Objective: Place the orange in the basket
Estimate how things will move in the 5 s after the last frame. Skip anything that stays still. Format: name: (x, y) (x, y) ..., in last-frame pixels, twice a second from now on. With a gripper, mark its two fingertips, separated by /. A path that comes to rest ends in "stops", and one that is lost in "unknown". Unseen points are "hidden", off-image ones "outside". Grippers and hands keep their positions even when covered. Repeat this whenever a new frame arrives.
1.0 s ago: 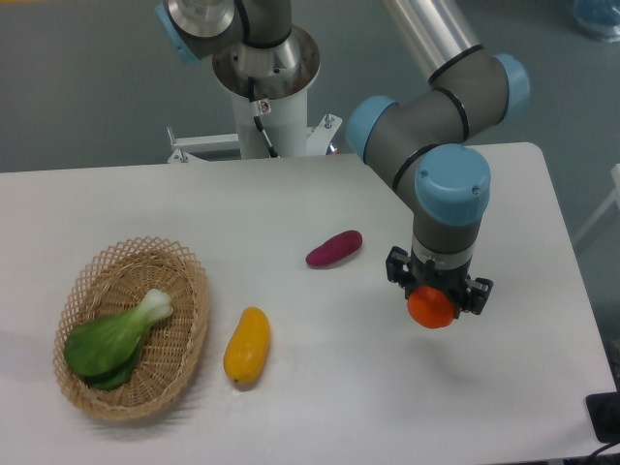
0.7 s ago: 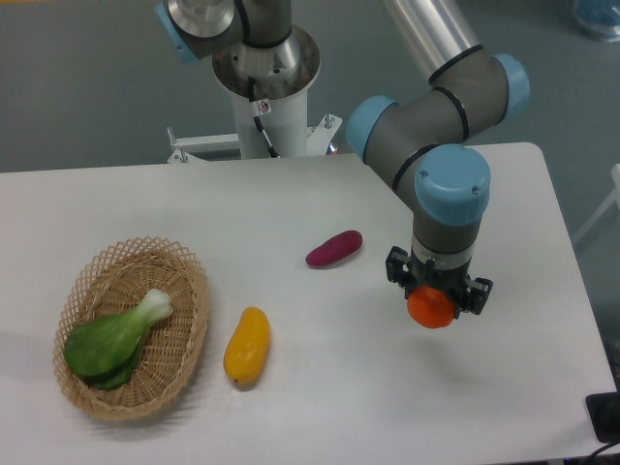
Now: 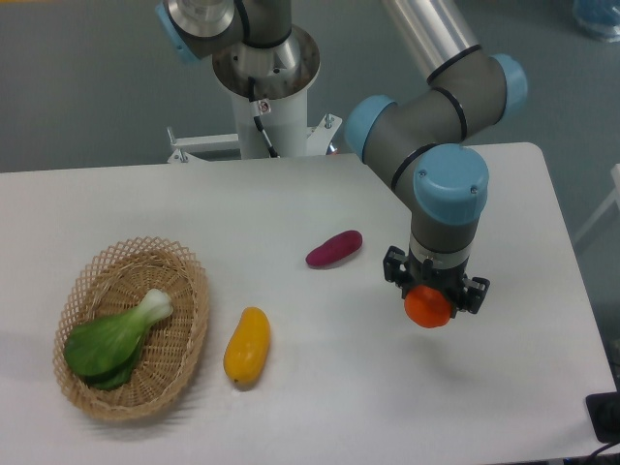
orange: (428, 305) (411, 313) (333, 341) (233, 355) (130, 357) (132, 382) (124, 385) (124, 385) (121, 384) (106, 377) (91, 370)
wicker basket: (132, 328) (132, 328) (132, 328) (132, 328) (132, 328) (132, 328) (132, 328) (131, 329) (125, 329) (101, 325) (77, 321)
green bok choy: (113, 341) (113, 341) (113, 341) (113, 341) (113, 341) (113, 341) (113, 341) (113, 341) (106, 341) (82, 339) (58, 337)
gripper: (448, 312)/(410, 297) (433, 318)/(395, 304) (357, 345)/(320, 333) (252, 363)/(217, 344) (155, 365)/(123, 342) (126, 386)/(83, 353) (134, 382)/(88, 352) (262, 386)/(206, 367) (380, 355)/(323, 336) (455, 315)/(401, 291) (472, 307)/(419, 280)

